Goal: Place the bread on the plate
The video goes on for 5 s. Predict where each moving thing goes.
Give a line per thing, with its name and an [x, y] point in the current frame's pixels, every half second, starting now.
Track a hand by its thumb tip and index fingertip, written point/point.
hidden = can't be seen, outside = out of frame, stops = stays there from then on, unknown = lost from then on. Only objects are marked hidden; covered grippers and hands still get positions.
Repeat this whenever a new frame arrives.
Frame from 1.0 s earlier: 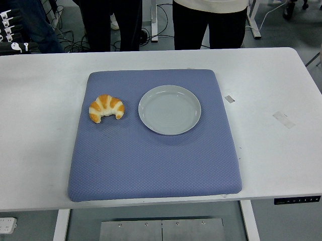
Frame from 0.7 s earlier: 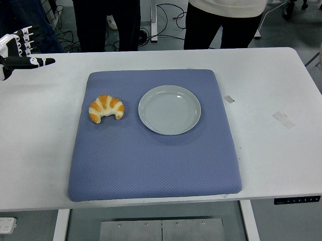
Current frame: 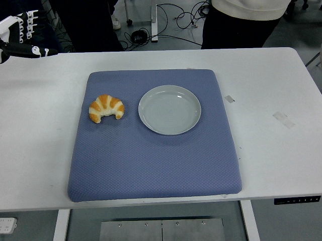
croissant bread: [107, 107] [107, 107] [107, 107] [107, 107] [107, 107] [107, 107] [108, 107] [108, 107] [109, 110] [111, 107] [118, 94]
five-fingered robot hand: [58, 52]/[44, 12] [82, 75]/[74, 31] [82, 102]/[83, 61] [88, 105]/[91, 65] [97, 113]/[105, 74] [97, 118]/[105, 79] [102, 119]/[110, 82] [105, 119]/[113, 87] [107, 118]/[115, 97] [110, 110]/[118, 96] [118, 96]/[126, 83]

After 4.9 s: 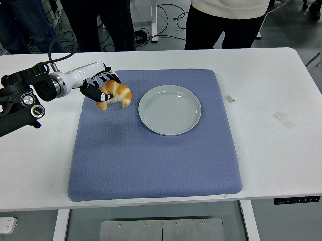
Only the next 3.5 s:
croissant bread: [114, 94] [142, 94] [167, 104] [165, 104] stops
five-fingered robot hand: [113, 96]/[121, 83] [142, 96]/[149, 84] [168, 106]/[176, 94] [165, 105]/[175, 91] [163, 99]/[173, 72] [142, 52]/[143, 19] [101, 39]/[95, 9] [75, 31]/[64, 3]

